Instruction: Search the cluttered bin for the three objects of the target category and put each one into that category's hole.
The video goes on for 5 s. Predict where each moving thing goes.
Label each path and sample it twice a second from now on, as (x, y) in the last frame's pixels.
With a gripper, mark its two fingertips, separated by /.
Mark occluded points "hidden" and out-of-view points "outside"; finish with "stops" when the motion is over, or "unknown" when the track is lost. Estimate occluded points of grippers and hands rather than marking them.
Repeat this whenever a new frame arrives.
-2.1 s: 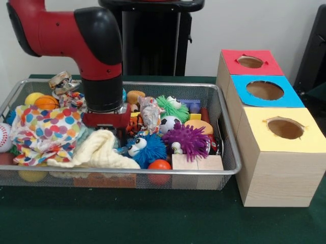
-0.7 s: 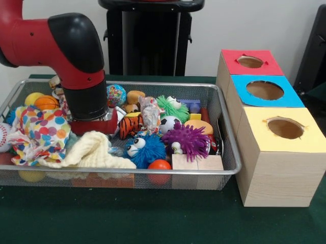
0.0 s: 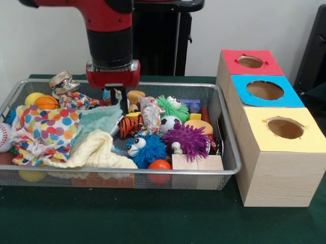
cream cloth: (93, 154) (93, 154) (93, 154) (93, 154) (93, 154) (93, 156) (94, 158) (94, 159) (94, 160) (94, 160) (104, 146)
mint green cloth: (95, 125) (98, 121) (98, 133) (98, 133) (98, 133) (98, 134) (97, 137) (97, 139) (97, 140) (97, 140) (95, 134)
gripper: (118, 114)/(118, 114) (122, 107)/(110, 108) (112, 108)/(94, 107) (100, 111)/(82, 110) (114, 123)/(95, 123) (121, 131)/(102, 132) (122, 151)/(102, 151) (121, 160)/(102, 160) (111, 162)/(111, 162) (111, 162)/(111, 162) (111, 130)/(111, 130)

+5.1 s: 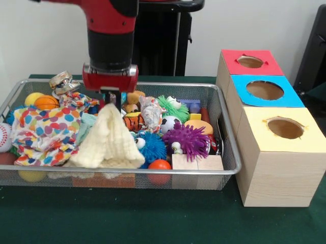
cream cloth: (106, 143) (111, 147) (111, 147) (111, 148) (112, 149) (114, 153) (108, 158) (105, 160) (111, 155) (114, 138) (112, 121)
mint green cloth: (95, 132) (94, 133) (94, 133) (94, 133) (95, 133) (98, 135) (97, 141) (95, 144) (98, 140) (100, 136) (98, 131)
gripper: (111, 124)/(111, 124) (115, 108)/(95, 106) (94, 114)/(74, 112) (90, 117)/(70, 115) (115, 130)/(96, 129) (125, 139)/(107, 139) (119, 163)/(100, 163) (107, 168)/(105, 168) (111, 164)/(109, 164) (120, 134)/(119, 134) (115, 116)/(114, 116)

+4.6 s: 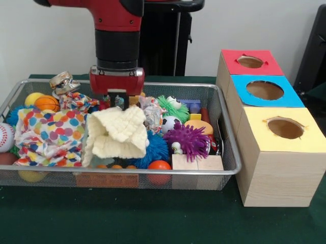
cream cloth: (115, 134) (111, 118) (83, 97) (40, 72) (31, 83) (29, 99) stops
mint green cloth: (100, 135) (98, 131) (88, 119) (72, 103) (69, 101) (71, 102) stops
polka dot paper: (49, 138) (48, 137) (47, 134) (47, 131) (49, 135) (52, 139) stops
gripper: (118, 124)/(116, 124) (112, 104)/(110, 104) (79, 73)/(78, 72) (44, 61)/(42, 60) (52, 66)/(36, 63) (60, 68)/(44, 65) (73, 68)/(55, 65) (98, 68)/(79, 66) (121, 88)/(102, 87) (121, 112)/(104, 111) (120, 123)/(103, 123)

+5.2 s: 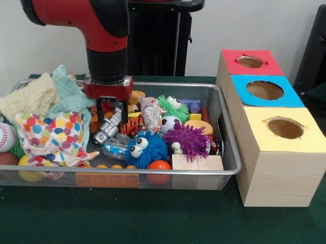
polka dot paper: (52, 139) (52, 139) (52, 139) (52, 139) (52, 139) (52, 139) (52, 139) (52, 139) (52, 139) (47, 138) (41, 137)
crushed clear plastic bottle: (117, 146) (117, 146) (117, 146) (117, 146) (117, 146) (117, 147) (117, 147) (117, 147) (115, 150) (101, 156) (87, 158)
long orange toy brick: (107, 177) (107, 177) (107, 177) (107, 177) (107, 177) (107, 177) (107, 177) (107, 177) (107, 177) (101, 176) (87, 175)
gripper: (120, 123)/(103, 123) (119, 122)/(102, 122) (119, 120)/(101, 119) (110, 123)/(91, 122) (103, 132)/(84, 130) (112, 134)/(92, 133) (118, 135)/(98, 134) (125, 139)/(106, 138) (135, 145)/(117, 145) (119, 165)/(100, 164) (96, 169)/(81, 168)

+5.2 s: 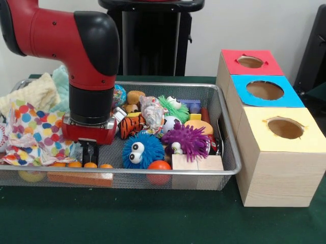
mint green cloth: (69, 107) (69, 107) (71, 107) (71, 107) (70, 107) (72, 109) (74, 110) stops
polka dot paper: (39, 136) (39, 136) (42, 137) (42, 137) (40, 137) (32, 137) (30, 137) (30, 137) (30, 138) (31, 138) (35, 137)
crushed clear plastic bottle: (83, 158) (83, 158) (91, 159) (91, 159) (89, 157) (78, 160) (75, 161) (75, 161) (75, 161) (77, 161) (84, 160)
long orange toy brick: (80, 175) (80, 175) (88, 175) (88, 175) (88, 175) (91, 172) (96, 171) (98, 172) (98, 172) (99, 172) (106, 175)
gripper: (87, 169)/(87, 169) (87, 168)/(87, 168) (91, 157)/(91, 157) (92, 155)/(91, 155) (97, 156)/(78, 154) (83, 156)/(64, 154) (82, 162)/(63, 160) (82, 163)/(63, 161) (80, 163)/(63, 161) (80, 163)/(63, 161) (79, 150)/(79, 150)

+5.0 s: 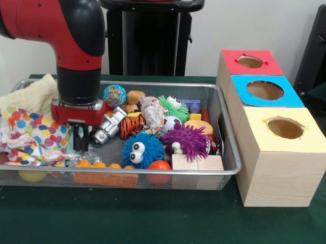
long orange toy brick: (106, 175) (106, 175) (106, 175) (106, 175) (106, 175) (106, 175) (106, 175) (106, 175) (107, 174) (109, 172) (111, 170)
gripper: (80, 155)/(72, 155) (85, 133)/(85, 133) (98, 113)/(87, 112) (111, 115)/(92, 113) (118, 128)/(100, 127) (101, 133)/(83, 131) (85, 134)/(67, 132) (91, 147)/(72, 145) (94, 153)/(75, 151) (98, 160)/(80, 159) (97, 168)/(84, 167)

